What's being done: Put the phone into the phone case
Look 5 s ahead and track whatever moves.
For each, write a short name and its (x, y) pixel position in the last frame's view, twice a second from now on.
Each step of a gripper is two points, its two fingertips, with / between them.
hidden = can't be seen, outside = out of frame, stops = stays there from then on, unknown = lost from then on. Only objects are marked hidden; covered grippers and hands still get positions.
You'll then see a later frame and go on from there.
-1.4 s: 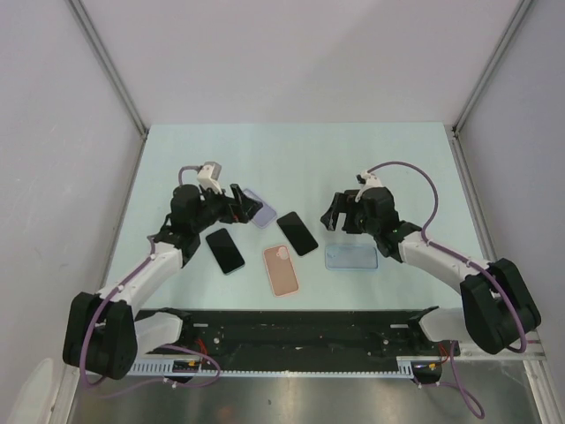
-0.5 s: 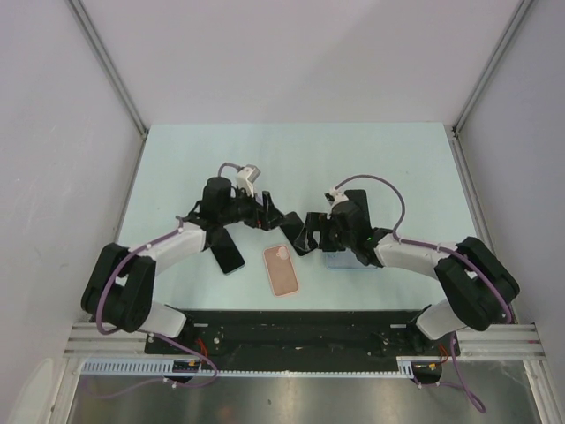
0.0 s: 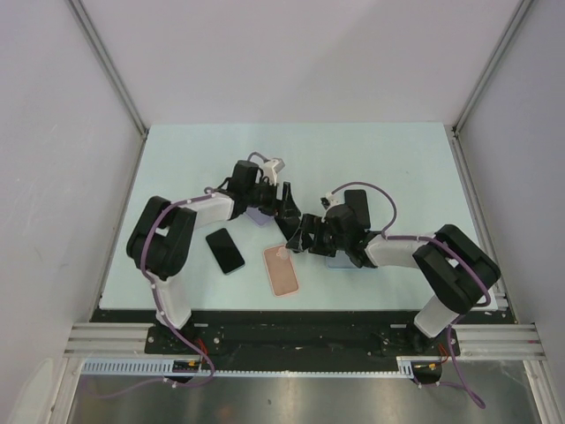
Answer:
black phone: (294, 231) (293, 227) (293, 223) (292, 220) (293, 218) (293, 215) (297, 218) (299, 225) (298, 228) stops
robot's left gripper: (284, 209)/(300, 213) (286, 208)/(301, 212) (280, 205)/(298, 210) (276, 202)/(296, 207) (274, 199)/(295, 204) (268, 201)/(291, 205) (275, 206)/(295, 209) (276, 230)/(295, 233) (264, 229)/(287, 232) (257, 235)/(276, 231) (269, 231)/(283, 226)
robot's right gripper: (287, 246)/(308, 250) (286, 241)/(306, 247) (291, 232)/(310, 239) (299, 224)/(317, 232) (300, 221)/(317, 230) (298, 219)/(313, 227) (300, 218)/(315, 226) (306, 223)/(325, 229) (304, 227)/(325, 232) (311, 224)/(331, 229) (301, 222)/(320, 225)

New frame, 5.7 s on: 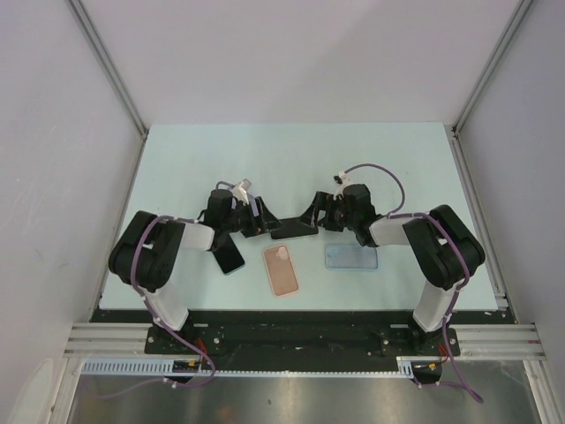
black phone: (294, 228) (296, 225) (296, 224) (296, 221) (297, 221) (295, 217) (288, 201) (292, 196) (294, 199) (296, 202) (305, 196)
robot's left gripper: (271, 229)/(284, 224) (272, 224)/(285, 221) (273, 222)/(285, 219) (288, 211)/(298, 211) (292, 215)/(292, 215) (288, 216)/(289, 216) (279, 194)/(279, 194) (278, 188)/(278, 188) (277, 190)/(277, 190) (281, 193)/(281, 193) (281, 191)/(281, 197)
robot's right gripper: (298, 220)/(317, 224) (298, 220)/(316, 224) (298, 220)/(317, 224) (294, 228)/(312, 231) (295, 230)/(313, 234) (304, 230)/(322, 234) (324, 201)/(338, 201) (323, 210)/(327, 199) (319, 215)/(316, 202) (309, 213)/(309, 211) (309, 210)/(309, 210)

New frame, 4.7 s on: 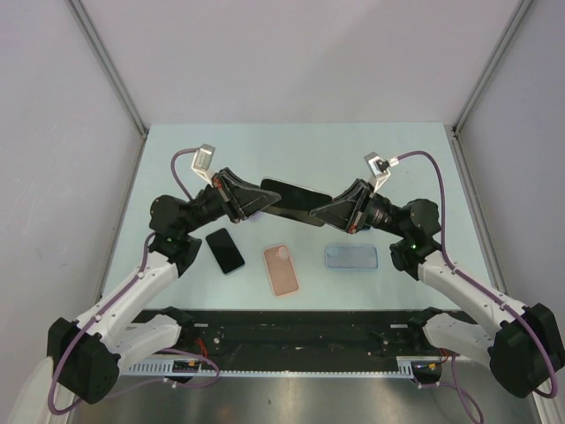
black phone: (296, 202) (312, 192) (351, 184) (376, 193) (378, 204) (378, 209) (377, 212) (373, 214) (368, 215) (364, 216) (362, 217)
light blue phone case: (351, 257) (351, 257) (351, 257) (351, 257) (351, 257) (351, 257) (351, 255) (336, 255) (324, 258) (320, 260) (320, 260)
robot's left gripper: (280, 193)/(280, 193) (283, 189)/(284, 198) (282, 196)/(291, 199) (293, 222)/(309, 222) (311, 244)/(328, 248) (319, 249)/(333, 254) (327, 246)/(328, 246) (312, 244)/(312, 244) (297, 248)/(297, 248) (291, 246)/(302, 252) (287, 234)/(313, 246)
robot's right gripper: (309, 211)/(309, 211) (316, 206)/(316, 206) (365, 188)/(366, 188) (386, 202)/(387, 203) (387, 214)/(387, 214) (387, 216)/(387, 216) (385, 220)/(385, 220) (381, 220)/(381, 221) (377, 220)/(377, 221) (373, 222)/(373, 222) (370, 223)/(371, 223)

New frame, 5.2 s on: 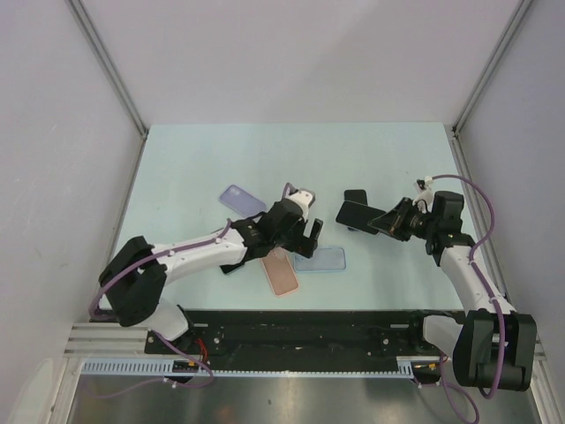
black phone: (361, 217) (349, 219) (332, 229) (318, 240) (318, 246) (319, 252) (317, 253) stops
robot's left gripper: (289, 232)/(315, 243) (277, 232)/(296, 236) (260, 220)/(275, 226) (258, 223)/(273, 229) (258, 227)/(273, 233) (257, 229)/(273, 234) (257, 229)/(274, 234) (260, 231)/(277, 237) (276, 240)/(294, 248) (304, 253)/(308, 255) (304, 256)/(306, 257)
robot's right gripper: (369, 223)/(370, 224) (359, 225)/(359, 225) (334, 234)/(334, 234) (329, 242)/(329, 242) (329, 250)/(329, 250) (329, 252)/(330, 252) (330, 254)/(330, 254) (329, 255)/(329, 255) (327, 257)/(328, 257) (328, 258)/(329, 259) (325, 259)/(331, 262)

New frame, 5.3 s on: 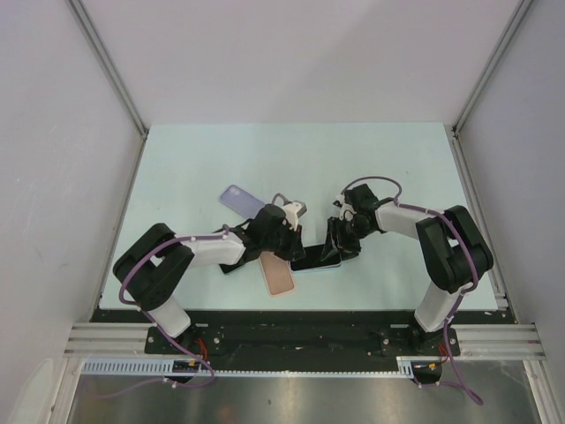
robot's right gripper: (322, 260)/(332, 262) (320, 261)/(335, 262) (321, 262)/(338, 261) (325, 261)/(343, 257) (340, 250)/(360, 244) (336, 236)/(354, 237) (332, 245)/(346, 248) (336, 257)/(343, 258) stops

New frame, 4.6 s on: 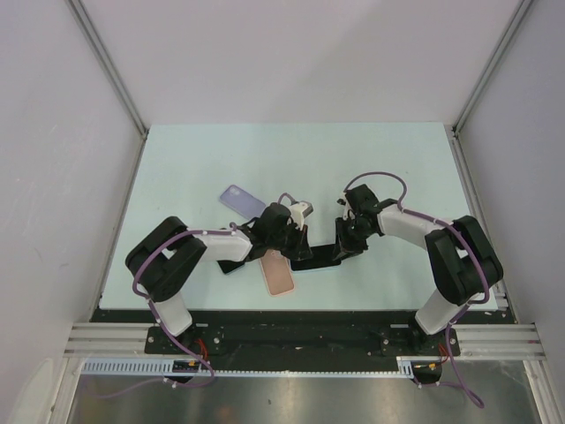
robot's right gripper: (335, 260)/(339, 260) (335, 261)/(340, 261) (336, 262)/(341, 261) (338, 257)/(343, 256) (338, 246)/(352, 247) (336, 258)/(341, 258) (336, 259)/(340, 260) (337, 262)/(341, 262) (337, 263)/(341, 262) (328, 260)/(344, 258) (331, 249)/(344, 250)

